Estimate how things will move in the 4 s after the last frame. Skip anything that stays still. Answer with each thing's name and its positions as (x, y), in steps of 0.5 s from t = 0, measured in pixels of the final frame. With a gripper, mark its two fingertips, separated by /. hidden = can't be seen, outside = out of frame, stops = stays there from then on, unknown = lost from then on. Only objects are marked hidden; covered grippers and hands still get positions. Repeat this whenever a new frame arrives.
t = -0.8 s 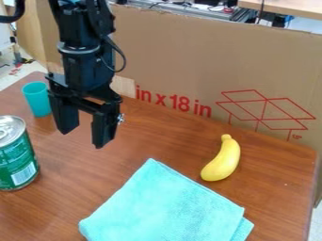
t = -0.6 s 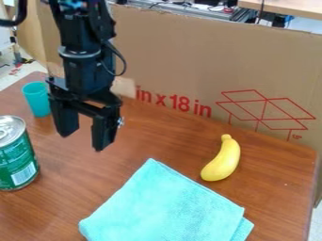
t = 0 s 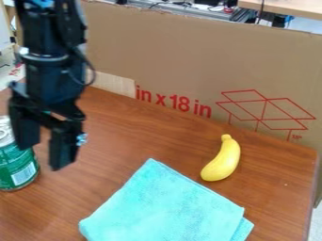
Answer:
green tin can: (10, 152) (10, 152) (10, 152) (10, 152) (22, 144) (43, 133) (86, 121) (95, 107) (98, 97)
black robot gripper: (29, 146)/(59, 167) (0, 153)/(4, 175) outside outside outside (8, 140)/(15, 155) (49, 123)/(65, 138) (64, 110)/(86, 120) (64, 94)/(88, 101)

